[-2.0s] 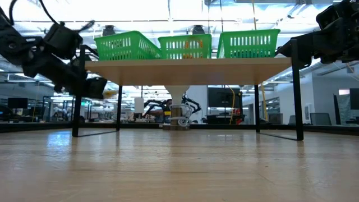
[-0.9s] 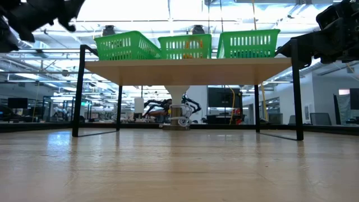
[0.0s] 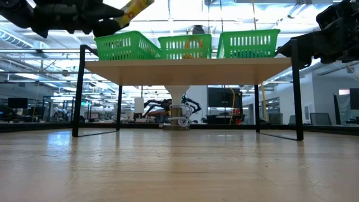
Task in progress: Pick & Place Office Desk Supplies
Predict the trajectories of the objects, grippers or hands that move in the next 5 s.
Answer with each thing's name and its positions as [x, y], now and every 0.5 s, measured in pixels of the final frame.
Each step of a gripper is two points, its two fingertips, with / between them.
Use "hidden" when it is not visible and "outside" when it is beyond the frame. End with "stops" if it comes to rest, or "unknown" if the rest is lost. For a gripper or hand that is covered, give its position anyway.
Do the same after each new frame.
yellow packet: [134, 10] [131, 33] [132, 35] [131, 41] [130, 47] stops
robot's left gripper: [128, 21]/[123, 12] [122, 44]/[118, 35] [122, 45]/[120, 37] [123, 37]/[121, 27] [122, 34]/[119, 20] [90, 10]/[85, 0] [92, 31]/[87, 20] [96, 40]/[88, 29] [96, 50]/[89, 43] stops

